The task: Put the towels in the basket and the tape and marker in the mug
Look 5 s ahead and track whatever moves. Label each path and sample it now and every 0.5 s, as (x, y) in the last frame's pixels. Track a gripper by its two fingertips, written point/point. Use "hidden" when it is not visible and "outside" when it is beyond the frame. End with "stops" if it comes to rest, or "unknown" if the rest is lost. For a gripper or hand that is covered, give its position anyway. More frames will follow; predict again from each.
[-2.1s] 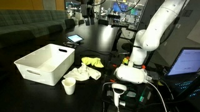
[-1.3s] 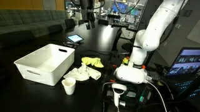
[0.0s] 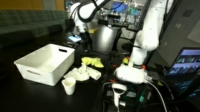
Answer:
yellow towel: (93, 62) (93, 62) (93, 62) (93, 62) (93, 62) (93, 62) (93, 62) (93, 62) (92, 62) (86, 58) (84, 55)
gripper: (92, 49)/(88, 53) (89, 51)/(88, 56) (87, 54)/(86, 59) (88, 58)/(87, 62) (88, 59)/(86, 63) (88, 58)/(86, 63) (88, 62)/(86, 64) (87, 62)/(87, 63) (85, 60)/(85, 60) (83, 51)/(83, 51) (83, 43)/(82, 43)

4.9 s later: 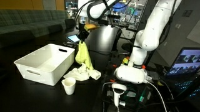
yellow towel: (84, 56) (86, 54) (93, 46) (89, 34) (69, 33) (57, 33) (52, 42) (51, 55) (50, 61) stops
gripper: (83, 43)/(82, 43) (86, 37)/(85, 37) (94, 20)/(93, 20) outside (67, 2)/(67, 2) (54, 10)/(53, 9) (47, 21)/(47, 21) (50, 24)/(45, 23) (56, 25)/(45, 26) (64, 36)/(55, 37) (73, 46)/(65, 48)

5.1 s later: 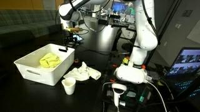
gripper: (75, 48)/(68, 50) (83, 54)/(76, 56) (82, 53)/(78, 57) (79, 55)/(76, 59) (79, 57)/(76, 61) (78, 55)/(76, 59) (75, 53)/(74, 58) (75, 55)/(74, 60) (77, 58)/(76, 62) (76, 58)/(75, 62) (77, 58)/(75, 62)

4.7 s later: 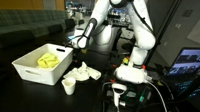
orange tape roll: (75, 60) (75, 60) (75, 61) (75, 60) (74, 58) (73, 55) (73, 52) (74, 49) (70, 48) (69, 57) (68, 65)
gripper: (76, 58)/(74, 62) (77, 58)/(75, 62) (78, 58)/(76, 62) (77, 60)/(77, 61) (77, 60)/(76, 61) (75, 56)/(74, 58) (75, 51)/(75, 52) (76, 46)/(76, 48) (72, 46)/(73, 47) (71, 54)/(72, 56) (70, 62)/(71, 63)

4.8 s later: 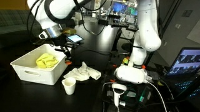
orange tape roll: (68, 62) (68, 69) (68, 74) (68, 78) (69, 81) (69, 82) (69, 82) (69, 81) (70, 80) hidden hidden
gripper: (70, 59)/(71, 60) (69, 66)/(70, 67) (70, 71)/(71, 72) (72, 74)/(73, 75) (71, 77)/(72, 77) (71, 79)/(72, 79) (70, 78)/(72, 78) (69, 76)/(73, 77) (69, 75)/(73, 76) (71, 76)/(71, 78) (69, 75)/(68, 77)

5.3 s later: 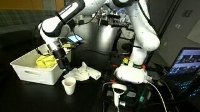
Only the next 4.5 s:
gripper: (71, 70)/(68, 74) (78, 67)/(74, 69) (85, 66)/(79, 68) (88, 65)/(80, 67) (90, 63)/(80, 65) (91, 65)/(82, 67) (89, 66)/(80, 66) (88, 67)/(80, 67) (88, 67)/(81, 67) (88, 67)/(83, 67)

